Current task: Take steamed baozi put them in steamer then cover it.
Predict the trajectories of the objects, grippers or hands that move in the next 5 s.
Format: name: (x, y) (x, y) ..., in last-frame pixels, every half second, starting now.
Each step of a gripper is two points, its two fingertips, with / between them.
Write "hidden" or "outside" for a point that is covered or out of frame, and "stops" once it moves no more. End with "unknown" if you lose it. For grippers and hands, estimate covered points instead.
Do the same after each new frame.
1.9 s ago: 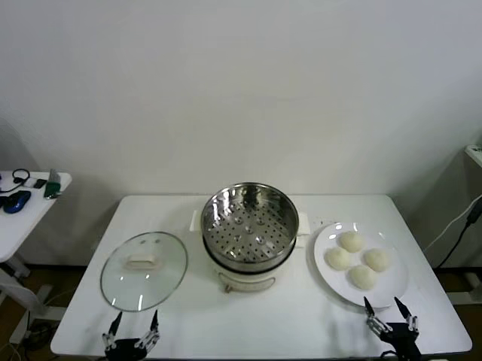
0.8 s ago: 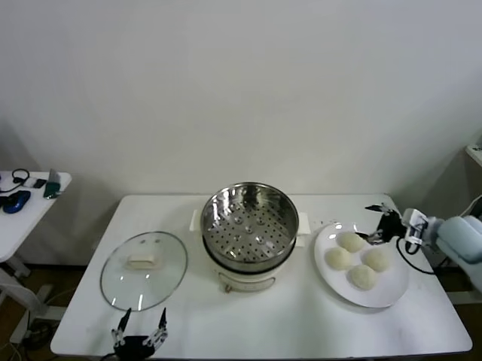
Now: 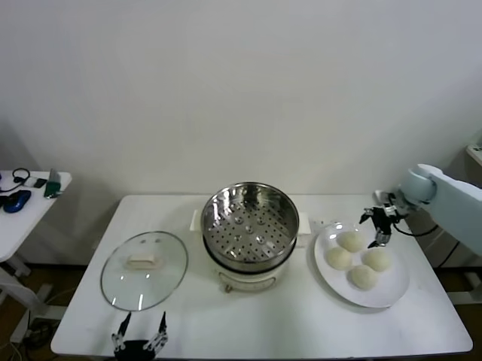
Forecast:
white baozi: (352, 241) (351, 241) (349, 241) (347, 233) (334, 208) (284, 200) (251, 202) (249, 206) stops
robot's right gripper: (357, 228)/(364, 253) (351, 232)/(359, 256) (346, 233)/(352, 254) (346, 227)/(352, 246) (321, 176)/(333, 196) (249, 177)/(271, 192) (236, 201)/(258, 209) (234, 205)/(256, 212) (253, 184)/(278, 199) (329, 203)/(342, 228) (343, 244)/(350, 269)

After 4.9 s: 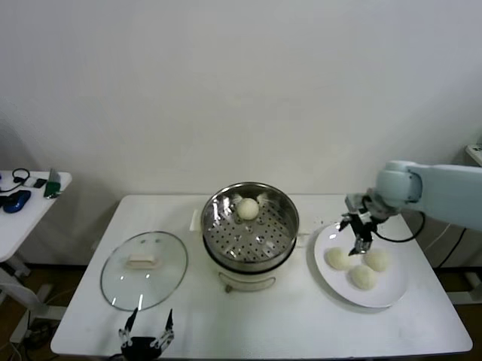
white baozi: (338, 258) (338, 258) (337, 257) (335, 241) (303, 207) (247, 198) (227, 221) (225, 224) stops
robot's right gripper: (342, 240)/(349, 265) (341, 248)/(346, 272) (337, 250)/(340, 269) (336, 238)/(339, 254) (300, 178)/(302, 196) (242, 196)/(245, 214) (223, 215)/(227, 233) (221, 213)/(226, 236) (271, 195)/(279, 223) (346, 229)/(356, 259) (365, 258)/(375, 287)

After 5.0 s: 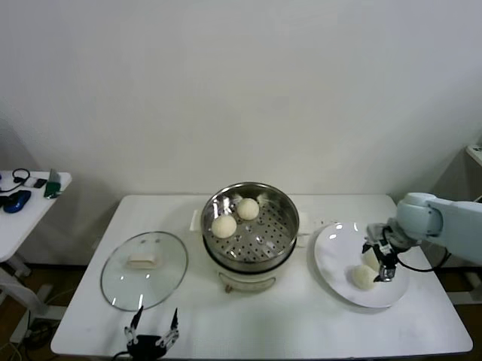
white baozi: (363, 277) (362, 276) (358, 262) (337, 209) (280, 218) (255, 240) (246, 247) stops
robot's right gripper: (365, 258)/(375, 287) (363, 267)/(371, 295) (359, 267)/(365, 289) (327, 197)/(338, 217) (262, 214)/(284, 228) (238, 240)/(260, 247) (229, 246)/(255, 252) (256, 205)/(285, 217) (350, 198)/(369, 223) (380, 233)/(393, 260) (378, 247)/(387, 274)

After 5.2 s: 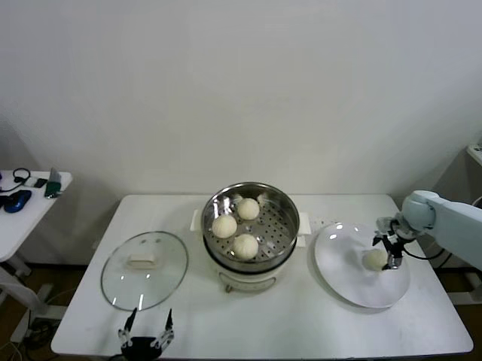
white baozi: (376, 259) (372, 250) (348, 206) (286, 198) (267, 219) (268, 222) (269, 226) stops
robot's left gripper: (138, 313)/(171, 313) (137, 312)/(170, 312) (138, 307)/(172, 307) (135, 306)/(169, 306) (132, 307)/(166, 307) (132, 308)/(166, 308) (129, 304)/(164, 304) (127, 293)/(161, 293) (125, 281)/(159, 283) (107, 266)/(143, 273) (102, 265)/(132, 278)
robot's right gripper: (375, 249)/(383, 274) (375, 249)/(381, 271) (344, 200)/(350, 221) (284, 190)/(291, 213) (264, 210)/(272, 232) (265, 218)/(274, 239) (260, 196)/(267, 223) (279, 151)/(266, 176) (342, 162)/(319, 177) (384, 225)/(357, 233) (390, 265)/(360, 268)

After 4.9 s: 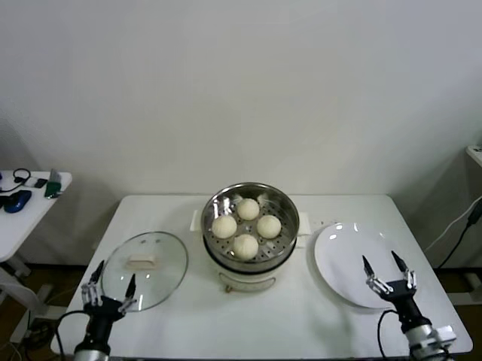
glass lid with white handle: (144, 271) (144, 271) (144, 271) (144, 271) (144, 271) (140, 270) (125, 241) (160, 211) (199, 213) (239, 216) (253, 219)
robot's left gripper: (102, 265)/(134, 277) (113, 262)/(129, 277) (129, 253)/(138, 269) (133, 245)/(139, 261) (136, 248)/(139, 256) (137, 252)/(137, 253) (117, 226)/(118, 228) (141, 191)/(142, 192) (209, 188)/(210, 190) (246, 194)/(247, 196) (247, 196)/(247, 198)
robot's right gripper: (392, 257)/(362, 261) (380, 280)/(351, 282) (377, 290)/(347, 291) (379, 292)/(350, 292) (377, 292)/(348, 292) (378, 292)/(349, 292) (381, 289)/(351, 289) (379, 287)/(349, 288) (382, 283)/(352, 285) (388, 285)/(357, 286) (388, 286)/(357, 286)

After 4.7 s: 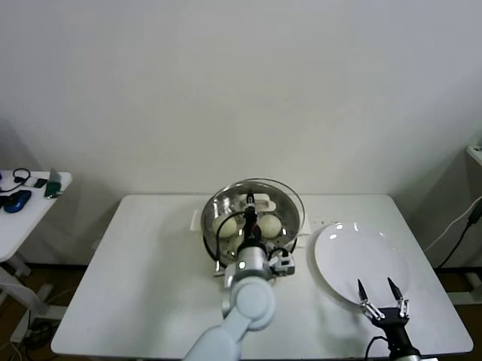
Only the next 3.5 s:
robot's left gripper: (248, 194)/(249, 196) (244, 197)/(244, 199) (243, 200)/(243, 202) (241, 203)/(242, 204) (244, 199)/(247, 210) (216, 200)/(232, 222) (153, 216)/(186, 228) (135, 261)/(167, 263)
robot's right gripper: (388, 285)/(357, 286) (388, 286)/(358, 287) (388, 287)/(357, 287) (388, 288)/(357, 288) (387, 290)/(356, 290) (384, 286)/(354, 286) (379, 283)/(348, 283) (375, 281)/(344, 282)

